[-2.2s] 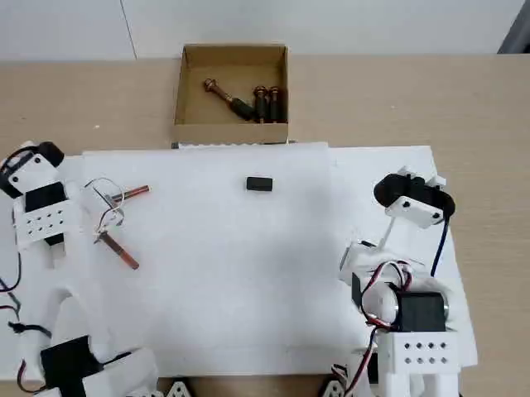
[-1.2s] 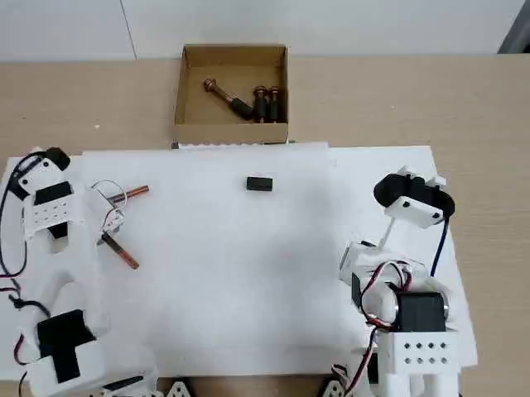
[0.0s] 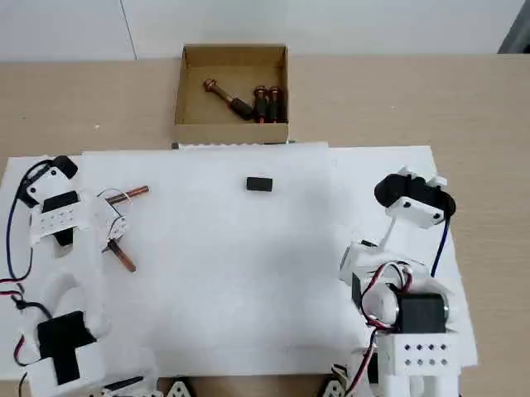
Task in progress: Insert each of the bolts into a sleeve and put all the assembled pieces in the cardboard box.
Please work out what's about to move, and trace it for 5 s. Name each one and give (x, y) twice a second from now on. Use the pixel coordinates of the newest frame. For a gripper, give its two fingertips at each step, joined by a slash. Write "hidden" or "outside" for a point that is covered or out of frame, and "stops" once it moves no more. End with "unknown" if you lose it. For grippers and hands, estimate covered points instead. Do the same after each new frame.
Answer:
copper bolt: (115, 250) (127, 230) (134, 194) (129, 196) (136, 209) (143, 219) (162, 215) (194, 207) (207, 204) (217, 208) (225, 213)
black sleeve: (367, 249) (370, 244) (376, 242) (370, 247) (346, 244) (327, 242) hidden hidden (258, 233) (255, 236) (250, 240)
left gripper: (103, 251)/(116, 240) (115, 228)/(129, 219) (125, 186)/(139, 183) (121, 190)/(136, 188) (129, 201)/(142, 198) (136, 208)/(148, 206) (152, 204)/(164, 199) (179, 197)/(192, 190) (192, 194)/(206, 186) (201, 197)/(215, 189) (210, 200)/(224, 194)
right gripper: (356, 249)/(374, 254) (358, 245)/(377, 250) (364, 242)/(385, 245) (358, 243)/(380, 245) (336, 241)/(356, 241) (308, 244)/(327, 240) (275, 254)/(292, 245) (260, 251)/(277, 241) (253, 244)/(269, 234) (248, 244)/(264, 231) (243, 244)/(258, 230)

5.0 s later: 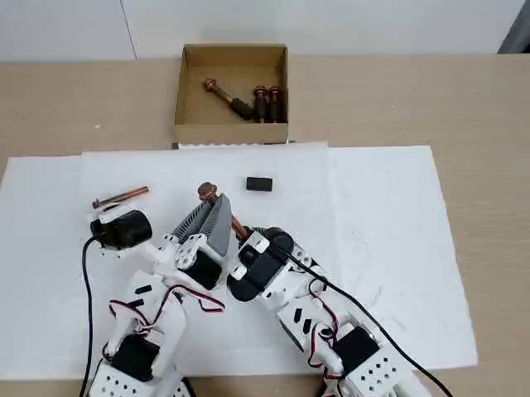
copper bolt: (225, 213) (219, 210) (225, 212) (237, 224) (246, 234) (247, 236) (256, 241) (281, 228) hidden hidden hidden
black sleeve: (250, 240) (249, 239) (251, 237) (255, 240) (259, 241) (259, 241) (259, 241) (280, 226) hidden hidden hidden
left gripper: (210, 200)/(224, 194) (203, 198)/(216, 191) (209, 198)/(223, 191) (221, 211)/(236, 204) (230, 220)/(247, 214) (228, 218)/(249, 214) (225, 208)/(256, 209) (182, 189)/(190, 191) (171, 201)/(179, 202) (160, 212)/(169, 212) (156, 217)/(165, 217)
right gripper: (243, 244)/(258, 230) (243, 244)/(258, 230) (243, 241)/(258, 227) (245, 241)/(259, 226) (247, 241)/(259, 225) (247, 240)/(260, 224) (248, 239)/(263, 222) (271, 229)/(287, 214) (286, 221)/(303, 210) (300, 213)/(319, 206) (294, 185)/(313, 179)

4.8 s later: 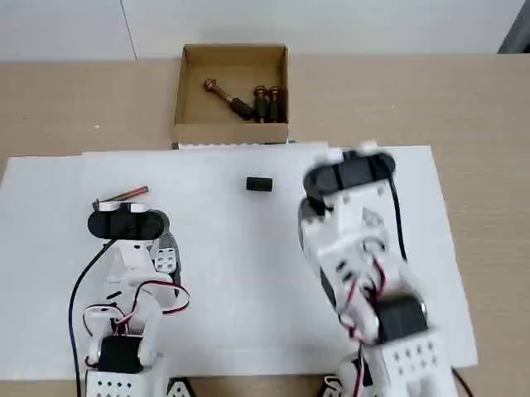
copper bolt with black sleeve: (229, 99) (229, 99) (229, 99) (227, 100) (211, 109) (205, 112) stops
right gripper: (304, 201)/(323, 195) (283, 167)/(301, 161) (262, 134)/(280, 128) (243, 105)/(261, 98) (232, 108)/(259, 98) (238, 115)/(262, 104) (248, 146)/(268, 130) (252, 183)/(264, 159) (255, 193)/(261, 166) (258, 198)/(259, 172) (257, 191)/(259, 175)

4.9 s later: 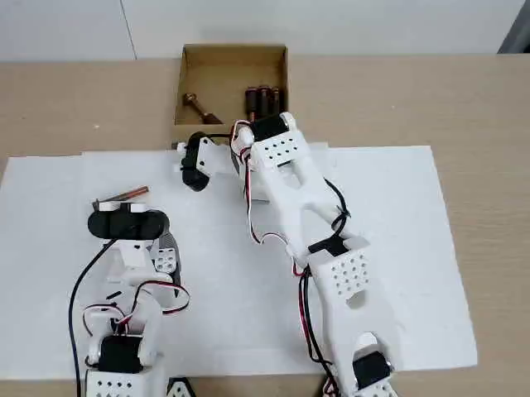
left gripper: (156, 217)/(165, 217) (156, 217)/(165, 217) (156, 217)/(165, 217) (148, 225)/(158, 225) (140, 213)/(151, 213) (127, 194)/(140, 187) (121, 206)/(133, 185) (115, 216)/(125, 184) (109, 219)/(118, 187) (107, 218)/(115, 187) (108, 213)/(116, 185)
right gripper: (258, 193)/(259, 176) (253, 184)/(257, 167) (282, 162)/(292, 148) (330, 203)/(343, 190) (351, 227)/(364, 215) (361, 246)/(375, 235) (369, 252)/(384, 242) (375, 258)/(391, 250) (373, 265)/(389, 257) stops

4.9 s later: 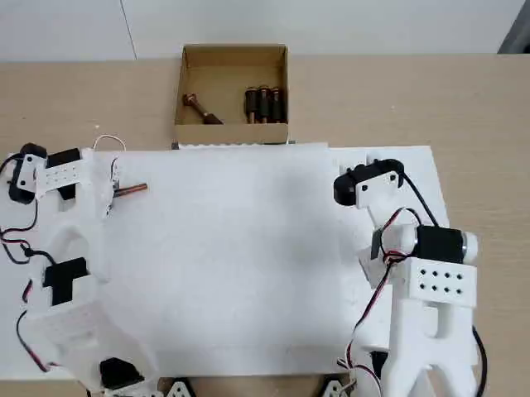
copper bolt: (118, 193) (117, 199) (118, 189) (116, 177) (123, 183) (130, 188) (136, 198) (145, 205) (174, 201) (206, 206) (227, 215)
black sleeve: hidden hidden hidden hidden hidden hidden hidden (296, 225) (275, 232) (258, 240) (252, 243)
left gripper: (108, 214)/(116, 184) (108, 209)/(114, 193) (104, 200)/(115, 179) (106, 177)/(118, 167) (113, 179)/(125, 171) (120, 182)/(133, 175) (125, 189)/(139, 183) (128, 196)/(142, 188) (156, 193)/(170, 183) (189, 197)/(203, 187) (210, 204)/(225, 195)
right gripper: (372, 265)/(388, 256) (372, 264)/(388, 256) (376, 256)/(393, 249) (380, 250)/(398, 245) (369, 247)/(388, 242) (359, 243)/(378, 239) (343, 240)/(363, 235) (305, 236)/(323, 227) (268, 241)/(285, 229) (249, 248)/(267, 234) (243, 250)/(261, 235)

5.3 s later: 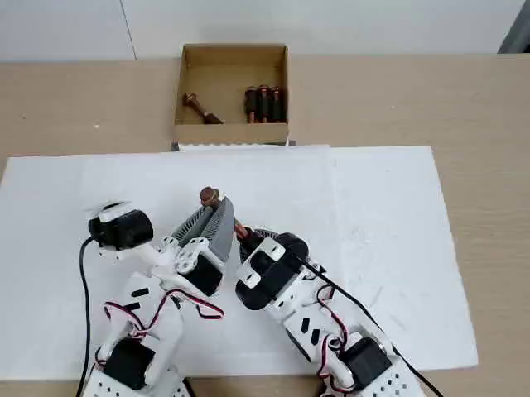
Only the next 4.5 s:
copper bolt: (228, 217) (248, 244) (256, 251) (256, 252) (270, 243) (311, 225) hidden hidden (282, 64) hidden
black sleeve: (252, 241) hidden (253, 246) hidden (267, 238) (309, 220) (319, 185) (311, 136) (281, 58) (238, 73)
left gripper: (211, 206)/(226, 197) (232, 229)/(249, 224) (234, 227)/(265, 232) (228, 220)/(268, 227) (165, 203)/(174, 203) (168, 225)/(176, 227) stops
right gripper: (242, 247)/(260, 232) (243, 249)/(261, 232) (244, 247)/(262, 231) (244, 249)/(262, 234) (258, 245)/(276, 231) (301, 228)/(320, 219) (309, 193)/(329, 186) (301, 141)/(320, 135) (271, 65)/(291, 60) (230, 82)/(248, 74)

